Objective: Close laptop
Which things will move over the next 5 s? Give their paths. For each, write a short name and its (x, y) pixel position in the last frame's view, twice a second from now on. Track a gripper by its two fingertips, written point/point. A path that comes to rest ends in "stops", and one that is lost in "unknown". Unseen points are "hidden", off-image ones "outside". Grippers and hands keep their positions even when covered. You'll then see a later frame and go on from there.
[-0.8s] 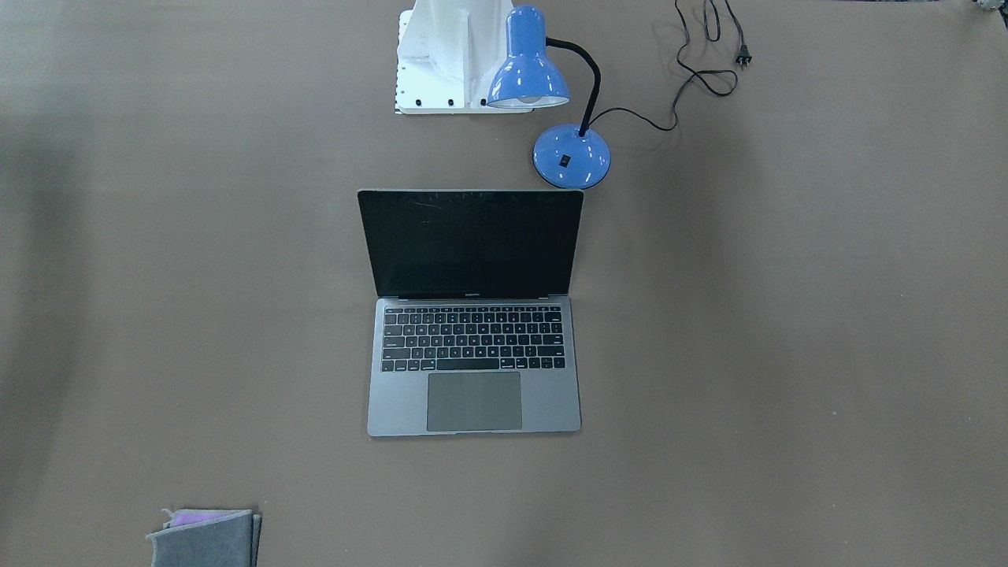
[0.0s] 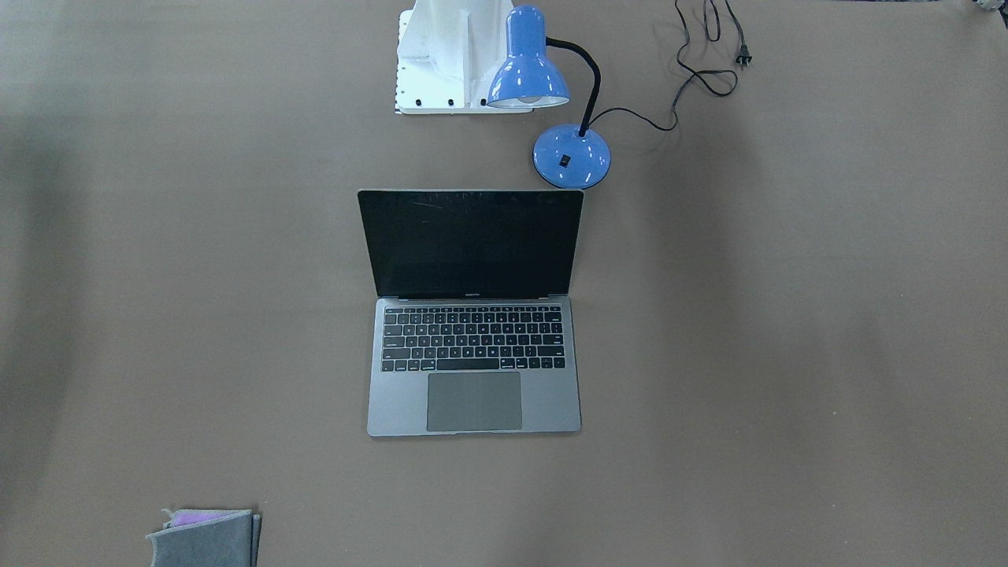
robot's left gripper: outside outside outside outside (945, 152)/(905, 146) (767, 157)/(767, 157) (667, 158)/(667, 158) (623, 158)/(623, 158) (598, 167)/(598, 167) (583, 181)/(583, 181) (573, 185)/(573, 185)
robot's right gripper: outside outside outside outside (16, 184)/outside (133, 164)/(132, 165) (262, 126)/(262, 126) (331, 131)/(331, 131) (370, 155)/(370, 155) (377, 170)/(377, 170) (375, 181)/(375, 181)

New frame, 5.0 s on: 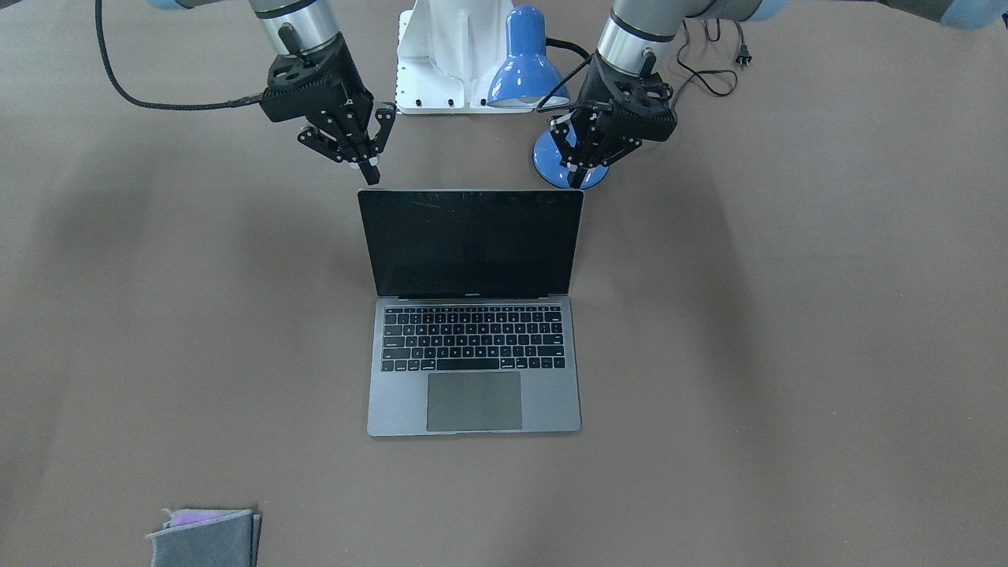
grey laptop: (473, 310) (473, 313) (473, 330) (473, 349) (473, 360) stops
robot's left gripper: (573, 185)/(573, 185) (567, 190)/(567, 190) (568, 205)/(568, 205) (565, 235)/(565, 235) (551, 287)/(551, 287) (555, 350)/(555, 350) (553, 394)/(553, 394) (553, 402)/(553, 402) (575, 398)/(575, 398) (742, 337)/(742, 337) (973, 253)/(973, 253)
robot's right gripper: (375, 182)/(375, 182) (376, 192)/(376, 192) (376, 208)/(376, 208) (378, 257)/(378, 257) (392, 313)/(392, 313) (404, 365)/(404, 365) (408, 398)/(408, 398) (404, 403)/(404, 403) (358, 402)/(358, 402) (127, 346)/(127, 346) outside

